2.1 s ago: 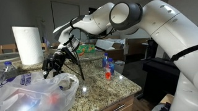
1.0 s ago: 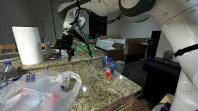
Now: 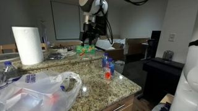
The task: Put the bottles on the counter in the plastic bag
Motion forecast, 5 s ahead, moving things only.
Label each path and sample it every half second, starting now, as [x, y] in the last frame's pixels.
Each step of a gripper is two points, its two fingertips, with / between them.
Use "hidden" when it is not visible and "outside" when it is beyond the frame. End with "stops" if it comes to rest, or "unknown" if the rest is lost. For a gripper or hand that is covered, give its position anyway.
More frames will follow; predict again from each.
gripper: [90, 46]/[83, 47] [93, 40]/[86, 40] [98, 37]/[90, 38] [104, 43]/[96, 43] [105, 42]/[97, 42] [105, 43]/[97, 43] [105, 43]/[97, 43] [105, 43]/[96, 43] [106, 48]/[97, 48] [108, 51]/[99, 51] [112, 55]/[102, 55]

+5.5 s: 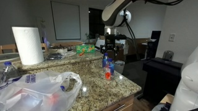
Fiji water bottle: [109, 69] [109, 70] [109, 70] [109, 70] [109, 70] [108, 69] [103, 66] [94, 57] [73, 62] [61, 67] [53, 74]
gripper: [114, 58]/[104, 59] [112, 61]/[107, 61] [113, 62]/[109, 62] [115, 61]/[106, 61] [114, 61]/[105, 61] [111, 61]/[106, 61] [110, 60]/[106, 60] [103, 48]/[100, 47] [83, 54]/[79, 51] [70, 62]/[67, 58] [72, 66]/[69, 61]

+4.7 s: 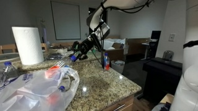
Fiji water bottle: [59, 68] [50, 77] [25, 85] [25, 88] [25, 91] stops
gripper: [73, 62]/[70, 58] [66, 69]/[63, 64] [46, 74]/[41, 70] [45, 77]/[37, 73] [55, 71]/[42, 64] [77, 59]/[67, 57] [97, 49]/[89, 50] [106, 46]/[98, 47] stops

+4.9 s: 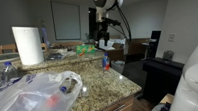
gripper: [106, 46]/[98, 47] [106, 46]/[98, 47] [106, 45]/[98, 46] [109, 43]/[102, 43] [111, 44]/[103, 44] [111, 47]/[103, 47] [111, 54]/[103, 54] [110, 56]/[102, 56] [109, 55]/[101, 55] [107, 56]/[103, 56] [106, 56]/[105, 56]

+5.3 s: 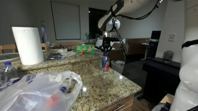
Fiji water bottle: [106, 63] [105, 63] [105, 63] [106, 61] [101, 59] [85, 65] [75, 69] [68, 75] [60, 77] [52, 78] [47, 79]
Fiji water bottle: [44, 100] [44, 100] [44, 100] [44, 100] [44, 100] [44, 100] [44, 100] [44, 99] [47, 99] [50, 98] [51, 98]
gripper: [106, 56]/[104, 56] [108, 55]/[101, 55] [107, 57]/[104, 57] [109, 57]/[106, 57] [107, 51]/[103, 50] [89, 59]/[86, 58] [81, 59]/[78, 57] [74, 65]/[71, 61] [65, 63]/[64, 59] [59, 62]/[58, 57] [54, 62]/[52, 59]

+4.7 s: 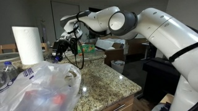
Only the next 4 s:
Fiji water bottle: [49, 79] [45, 80] [43, 83] [42, 92] [38, 98] stops
white plastic bag: [41, 88] [41, 89] [41, 90] [43, 92] [43, 94] stops
Fiji water bottle: [51, 98] [52, 98] [55, 97] [63, 97] [66, 99] [68, 100] stops
gripper: [55, 64]/[53, 59] [55, 62]/[53, 60] [54, 70]/[50, 67] [58, 83]/[54, 79] [53, 88]/[49, 85] [61, 83]/[51, 76] [69, 76]/[59, 68] [86, 66]/[75, 62] [103, 61]/[94, 60]

